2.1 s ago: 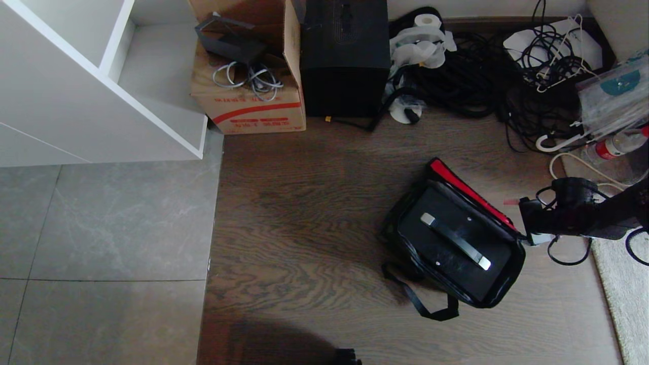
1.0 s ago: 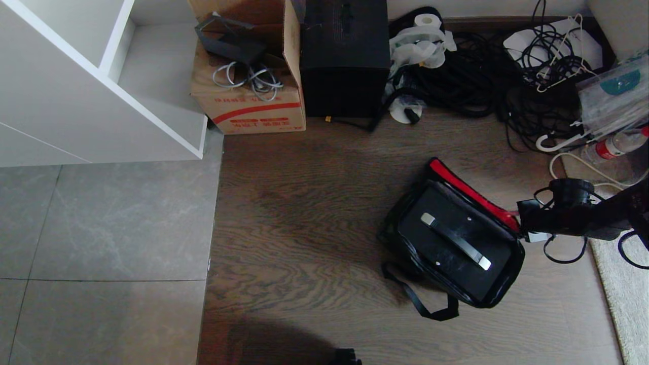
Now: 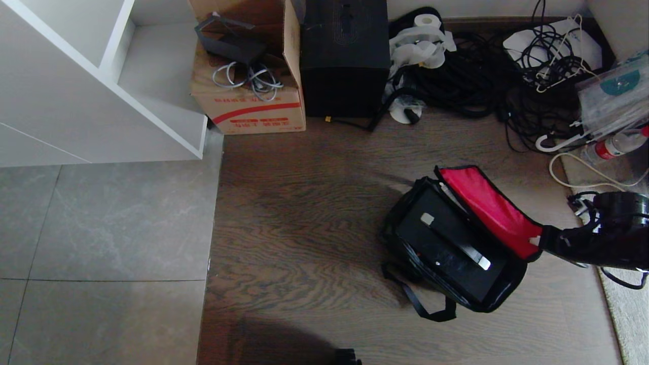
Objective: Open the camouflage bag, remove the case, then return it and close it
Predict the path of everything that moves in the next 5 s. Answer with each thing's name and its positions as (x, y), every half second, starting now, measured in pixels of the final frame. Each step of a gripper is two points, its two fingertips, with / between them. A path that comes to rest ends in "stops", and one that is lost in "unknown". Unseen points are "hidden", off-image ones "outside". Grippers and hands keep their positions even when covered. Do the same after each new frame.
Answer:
right gripper: (529, 241)/(531, 238) (519, 243)/(524, 236) (492, 260)/(508, 253) (485, 295)/(506, 284) (499, 330)/(518, 314) (502, 278)/(511, 270) (505, 246)/(507, 242) (497, 254)/(499, 250) (487, 257)/(489, 253) (475, 249)/(477, 246) (470, 248)/(472, 244)

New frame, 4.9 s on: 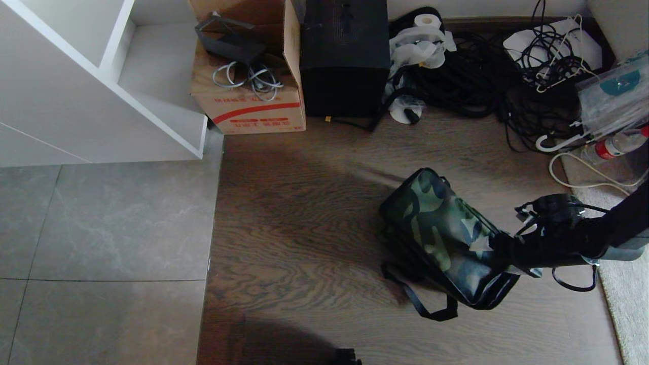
right gripper: (469, 248)/(472, 245) (473, 246)/(475, 243) (496, 256)/(498, 252) (510, 273)/(512, 270) (513, 272)/(515, 269) (537, 288)/(539, 285) (578, 332)/(582, 329) (602, 358)/(607, 355) outside outside outside

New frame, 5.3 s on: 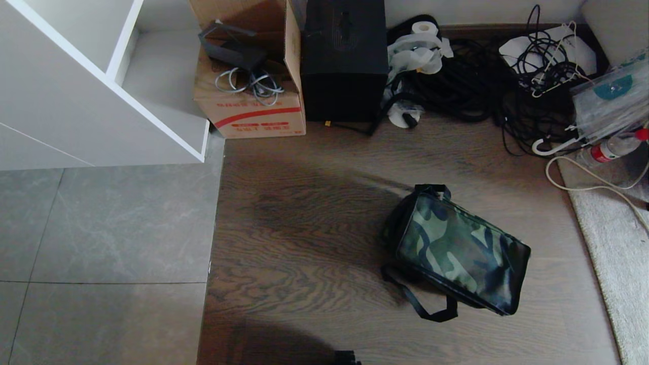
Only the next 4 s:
camouflage bag: (455, 250) (449, 261) (443, 272) (438, 285) (436, 297) (434, 310) (432, 322) (431, 329) (430, 335)

